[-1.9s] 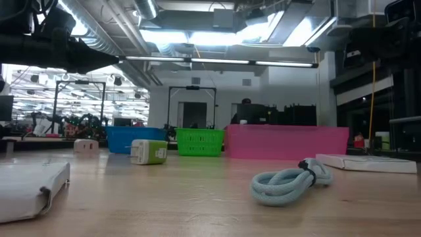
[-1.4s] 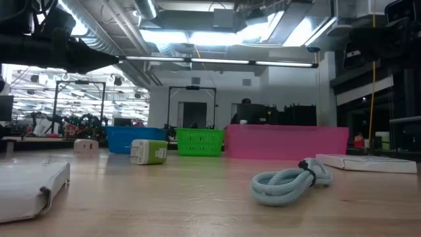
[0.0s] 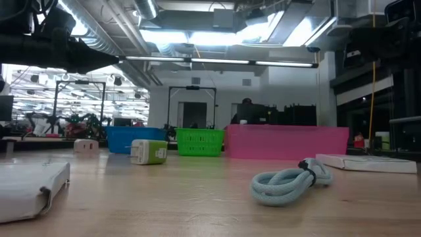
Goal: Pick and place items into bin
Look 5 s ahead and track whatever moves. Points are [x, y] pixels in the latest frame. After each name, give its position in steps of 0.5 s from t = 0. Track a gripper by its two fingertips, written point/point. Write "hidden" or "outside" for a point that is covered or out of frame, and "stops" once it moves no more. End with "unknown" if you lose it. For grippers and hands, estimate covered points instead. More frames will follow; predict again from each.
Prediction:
robot's left gripper: [118, 61]/[118, 61] [118, 61]/[118, 61] [118, 61]/[118, 61] [118, 60]/[118, 60] [118, 60]/[118, 60] [117, 56]/[117, 56] [119, 53]/[119, 53] [127, 65]/[127, 65] [129, 65]/[129, 65] [131, 52]/[131, 52] [131, 54]/[131, 54]
robot's right gripper: [352, 40]/[352, 40] [352, 40]/[352, 40] [352, 40]/[352, 40] [352, 40]/[352, 40] [352, 40]/[352, 41] [353, 37]/[353, 37] [327, 54]/[327, 54] [323, 49]/[323, 49] [314, 59]/[314, 59] [315, 68]/[315, 68] [343, 89]/[343, 89]

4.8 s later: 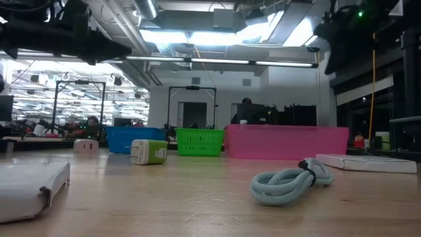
coiled black cable: [370, 150] [370, 150] [370, 150] [370, 150] [370, 150] [370, 150] [370, 150] [370, 149] [360, 139] [338, 115] [318, 100]
robot's right gripper: [330, 80]/[330, 80] [346, 94]/[346, 94] [354, 106]/[363, 105] [364, 120]/[376, 118] [367, 137]/[379, 135] [368, 149]/[380, 148] [371, 152]/[383, 151] [374, 154]/[385, 154] [380, 154]/[380, 154] [345, 124]/[345, 124] [317, 89]/[317, 89]

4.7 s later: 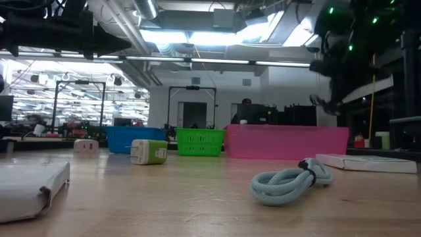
coiled black cable: [330, 105] [310, 97] [291, 88] [279, 78] [274, 77] [276, 87] [275, 108] [275, 129] hidden hidden hidden
robot's right gripper: [334, 106]/[334, 106] [310, 87]/[310, 87] [302, 93]/[302, 93] [295, 82]/[295, 82] [289, 80]/[289, 80] [289, 92]/[289, 92] [286, 121]/[286, 121] [284, 136]/[284, 136] [286, 143]/[286, 143] [289, 138]/[290, 137] [283, 97]/[285, 97]

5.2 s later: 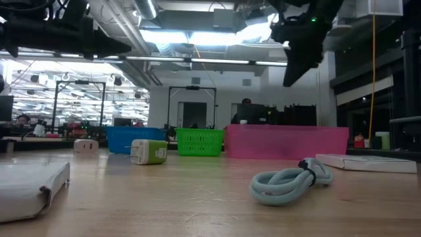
flat white product box: [366, 163] [366, 163] [366, 163] [366, 163] [366, 163] [366, 163] [366, 163] [366, 162] [361, 160] [353, 159] [351, 159]
robot's left gripper: [131, 50]/[131, 49] [138, 68]/[138, 68] [161, 55]/[161, 55] [203, 69]/[203, 69] [246, 80]/[246, 80] [265, 115]/[265, 115] [269, 109]/[269, 109] [270, 107]/[270, 107] [276, 101]/[276, 101] [279, 97]/[279, 98] [279, 94]/[276, 104]
robot's right gripper: [287, 92]/[288, 92] [315, 103]/[316, 103] [328, 100]/[328, 100] [348, 109]/[348, 109] [359, 139]/[359, 139] [370, 154]/[370, 154] [364, 156]/[364, 156] [370, 166]/[370, 166] [367, 174]/[367, 174] [364, 175]/[364, 175] [362, 175]/[362, 175]

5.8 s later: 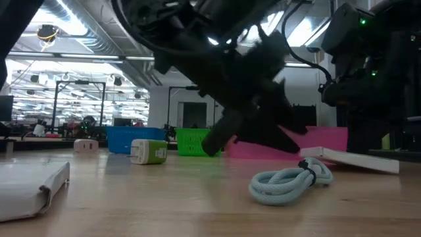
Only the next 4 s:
flat white product box: [349, 159] [351, 156] [352, 153] [353, 145] [349, 135] [334, 124] [298, 97] [247, 62] [219, 53]
robot's left gripper: [305, 133]/[299, 150] [314, 142]/[308, 160] [322, 133]/[318, 150] [323, 133]/[321, 143] [322, 134]/[321, 138] [311, 119]/[310, 123] [276, 94]/[275, 97] [224, 46]/[223, 47] [200, 58]/[201, 57]
robot's right gripper: [360, 176]/[360, 176] [358, 176]/[358, 176] [355, 175]/[355, 175] [348, 173]/[348, 173] [345, 171]/[345, 171] [348, 160]/[348, 160] [339, 137]/[339, 137] [314, 111]/[314, 111] [290, 90]/[290, 90]

